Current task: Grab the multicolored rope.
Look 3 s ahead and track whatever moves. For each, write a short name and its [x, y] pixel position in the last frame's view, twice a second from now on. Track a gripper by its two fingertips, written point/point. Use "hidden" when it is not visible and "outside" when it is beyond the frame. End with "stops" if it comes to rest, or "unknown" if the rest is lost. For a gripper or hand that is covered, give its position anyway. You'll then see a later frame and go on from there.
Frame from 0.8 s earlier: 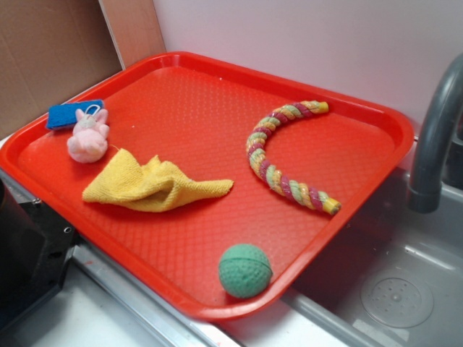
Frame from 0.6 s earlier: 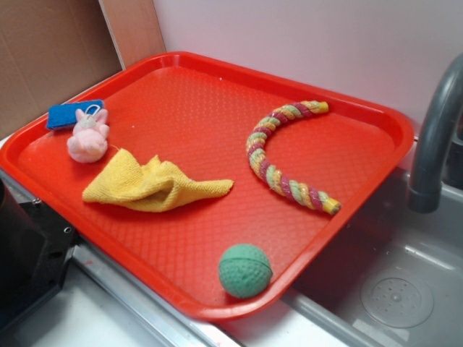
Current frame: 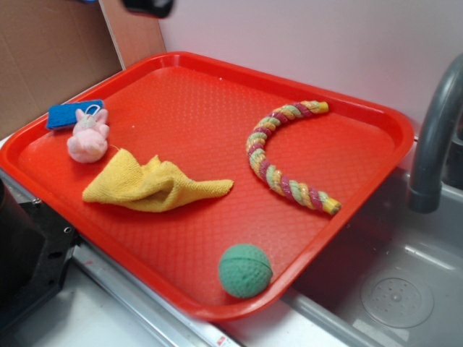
robot's right gripper: [91, 2]/[147, 11] [161, 38]/[222, 42] [182, 60]/[244, 64] [249, 136]/[309, 139] [247, 151]/[296, 154] [257, 154]/[280, 156] [240, 102]/[261, 104]

